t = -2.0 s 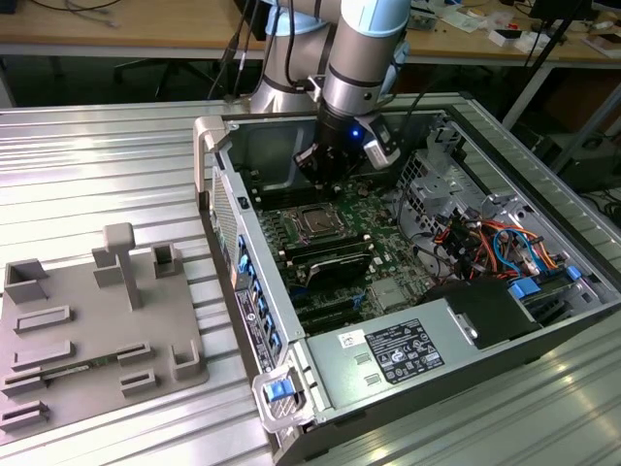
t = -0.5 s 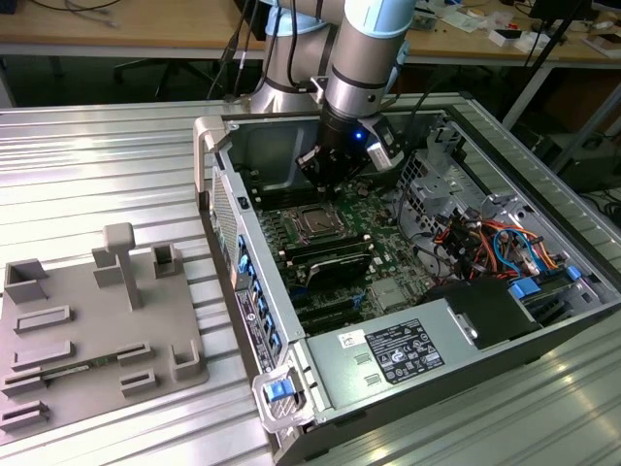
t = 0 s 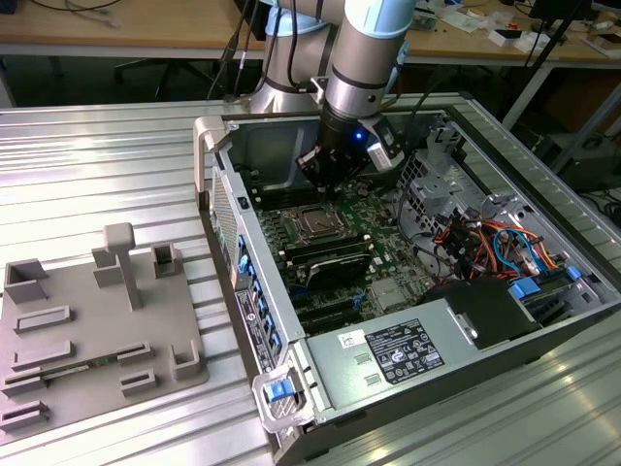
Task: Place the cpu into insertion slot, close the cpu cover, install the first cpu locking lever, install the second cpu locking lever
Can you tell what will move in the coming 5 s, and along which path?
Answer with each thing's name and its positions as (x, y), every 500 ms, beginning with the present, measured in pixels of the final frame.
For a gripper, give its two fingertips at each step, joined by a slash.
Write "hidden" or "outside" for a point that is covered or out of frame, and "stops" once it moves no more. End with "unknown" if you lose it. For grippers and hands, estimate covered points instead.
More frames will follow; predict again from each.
gripper: (325, 198)/(324, 198) (326, 200)/(325, 200) (327, 201)/(327, 201) (329, 195)/(329, 195) (331, 195)/(331, 195) (333, 197)/(333, 197) (336, 203)/(336, 203) (338, 206)/(338, 206) (341, 204)/(341, 204) (344, 208)/(344, 208) (347, 214)/(347, 214)

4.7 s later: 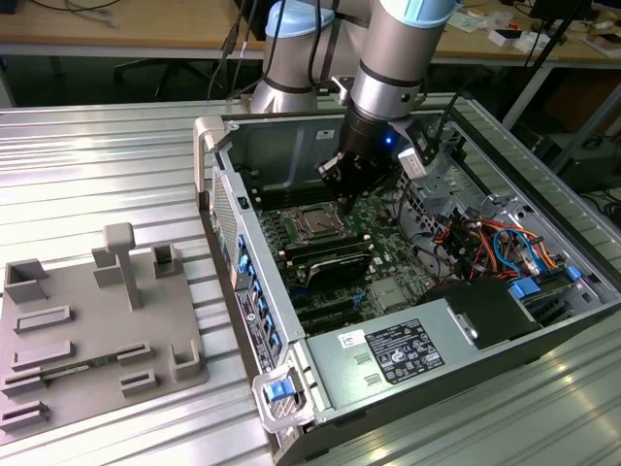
gripper: (345, 210)/(345, 210) (348, 216)/(348, 216) (348, 216)/(347, 216) (347, 223)/(347, 223) (338, 227)/(338, 227) (326, 229)/(326, 229) (322, 231)/(321, 231) (319, 233)/(319, 233) (317, 233)/(317, 234) (308, 237)/(308, 237) (307, 239)/(307, 239)

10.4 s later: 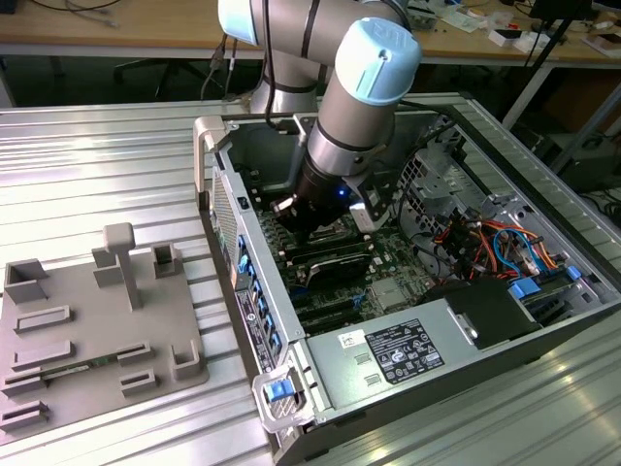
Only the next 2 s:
gripper: (302, 239)/(301, 239) (304, 237)/(303, 237) (305, 232)/(304, 232) (306, 227)/(306, 227) (306, 226)/(306, 227)

